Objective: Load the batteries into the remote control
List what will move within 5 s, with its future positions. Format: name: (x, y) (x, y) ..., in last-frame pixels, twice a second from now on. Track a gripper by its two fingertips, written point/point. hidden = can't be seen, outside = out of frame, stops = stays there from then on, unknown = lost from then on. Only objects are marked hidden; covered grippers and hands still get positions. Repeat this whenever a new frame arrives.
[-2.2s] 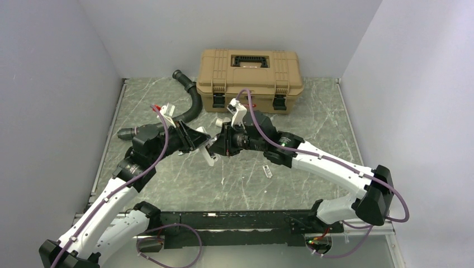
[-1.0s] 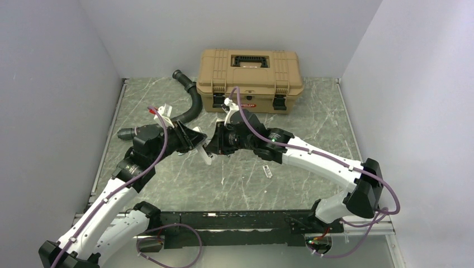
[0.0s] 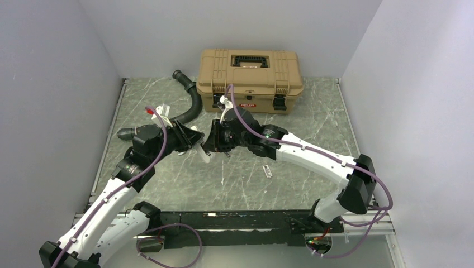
white remote control: (201, 144) (200, 145) (199, 145) (201, 145) (204, 146) (206, 147) (208, 149) (210, 153) (213, 157) (208, 159) (198, 150)
robot's left gripper: (200, 134)/(203, 134) (198, 135)/(202, 134) (198, 135)/(202, 134) (199, 136)/(203, 135) (203, 135)/(206, 136) (204, 136)/(207, 137) (204, 141)/(207, 141) (209, 146)/(214, 146) (212, 147)/(217, 148) (207, 147)/(212, 149) (194, 144)/(199, 144)
robot's right gripper: (203, 147)/(206, 147) (202, 148)/(204, 148) (201, 149)/(204, 148) (204, 149)/(204, 149) (210, 146)/(210, 146) (214, 142)/(215, 142) (231, 148)/(238, 148) (236, 153)/(244, 153) (242, 152)/(251, 153) (244, 153)/(253, 153) (232, 153)/(241, 153)

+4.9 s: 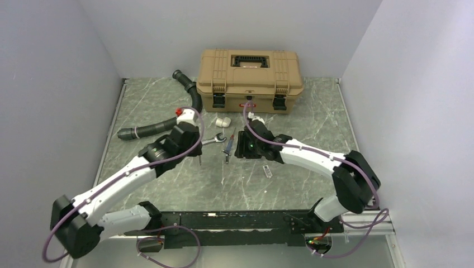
white remote control: (199, 150) (192, 149) (192, 152) (192, 152) (192, 151) (191, 150) (194, 147) (202, 140) (208, 138) stops
small dark battery: (227, 157) (227, 157) hidden hidden hidden hidden hidden (251, 113) (242, 124) (229, 137) (218, 142)
robot's left gripper: (195, 144)/(200, 144) (189, 140)/(194, 140) (191, 142)/(196, 142) (191, 143)/(195, 143) (191, 143)/(195, 143) (191, 143)/(195, 143) (190, 136)/(194, 136) (199, 130)/(203, 131) (211, 124)/(212, 126) (211, 126)/(213, 127) (210, 129)/(212, 129)
robot's right gripper: (235, 154)/(245, 154) (222, 155)/(227, 154) (225, 158)/(230, 157) (226, 158)/(229, 157) (226, 157)/(228, 156) (225, 159)/(226, 159) (231, 121)/(232, 121) (251, 107)/(252, 108) (238, 114)/(239, 113) (231, 131)/(232, 130) (215, 139)/(216, 138)

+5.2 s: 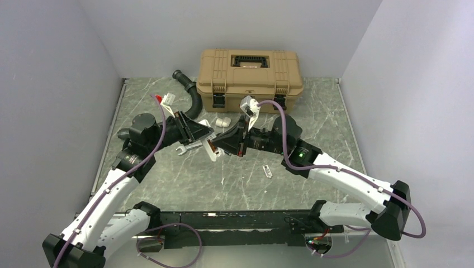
small dark battery: (213, 144) (213, 146) (214, 146) (214, 146) (214, 147) (215, 147) (215, 147) (215, 147) (215, 148) (215, 149) (215, 155)
robot's left gripper: (210, 130)/(212, 129) (211, 131)/(213, 130) (212, 132)/(214, 131) (212, 132)/(214, 131) (211, 132)/(214, 131) (212, 132)/(214, 131) (211, 131)/(213, 130) (211, 132)/(213, 131) (211, 132)/(214, 131) (212, 132)/(214, 131) (215, 140)/(217, 140)
robot's right gripper: (212, 141)/(212, 140) (210, 143)/(211, 142) (211, 141)/(212, 140) (212, 142)/(213, 141) (214, 143)/(215, 142) (214, 143)/(215, 142) (214, 142)/(216, 139) (214, 142)/(216, 138) (215, 142)/(217, 138) (217, 144)/(220, 138) (228, 160)/(229, 148)

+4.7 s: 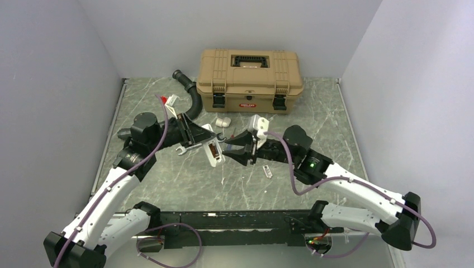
white remote control: (212, 145) (213, 152) (214, 154) (214, 155) stops
small dark battery: (216, 151) (215, 158) (216, 160) (216, 161) (217, 161) (217, 162) stops
robot's left gripper: (213, 135)/(215, 134) (216, 142)/(217, 142) (218, 144)/(220, 144) (218, 144)/(220, 145) stops
robot's right gripper: (222, 152)/(224, 142) (229, 162)/(230, 152) (222, 159)/(222, 151) (218, 162)/(217, 154) (216, 162)/(216, 155) (216, 160)/(216, 155) (215, 160)/(215, 155) stops

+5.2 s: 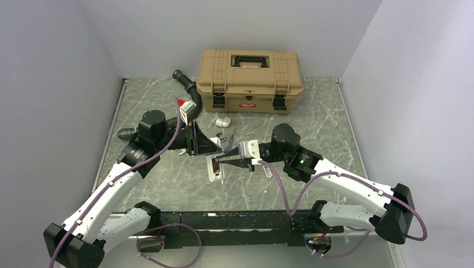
white remote control: (215, 158) (215, 158) (214, 158) (213, 158) (213, 158) (213, 158) (213, 156) (213, 153) (208, 149) (204, 147) (204, 147)
small dark battery: (217, 166) (217, 166) (216, 166) (216, 167) (216, 165) (216, 165) (216, 162) (216, 159) (211, 155) (208, 153) (207, 153)
robot's left gripper: (219, 148)/(221, 148) (219, 148)/(221, 149) (219, 149)/(221, 149) (218, 149)/(220, 150) (217, 148)/(219, 148) (217, 148)/(219, 148) (217, 148)/(219, 148) (217, 143)/(219, 143) (208, 137)/(211, 138) stops
robot's right gripper: (216, 162)/(216, 159) (217, 163)/(216, 160) (215, 162)/(215, 160) (214, 162)/(214, 161) (213, 161)/(213, 160) (214, 160)/(213, 160) (215, 162)/(215, 159) (220, 170)/(220, 163) (218, 150)/(224, 141) (212, 148)/(220, 138) (207, 150)/(217, 138)

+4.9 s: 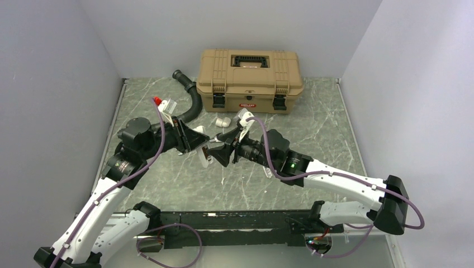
white remote control: (204, 147) (204, 147) (204, 147) (203, 146) (204, 148) (201, 153) (200, 157) stops
small dark battery: (207, 153) (207, 153) (207, 153) (207, 152) (207, 155) (205, 159) (204, 163) stops
robot's left gripper: (205, 135)/(209, 136) (205, 135)/(209, 136) (205, 135)/(208, 136) (204, 134)/(207, 136) (205, 137)/(208, 138) (201, 142)/(204, 142) (202, 147)/(205, 148) stops
robot's right gripper: (207, 150)/(217, 138) (206, 151)/(215, 140) (206, 149)/(211, 142) (206, 148)/(210, 143) (209, 149)/(217, 139) (227, 132)/(237, 128) (226, 149)/(237, 144) (225, 155)/(233, 151) (227, 156)/(232, 153) (227, 154)/(230, 152) (226, 156)/(227, 155)

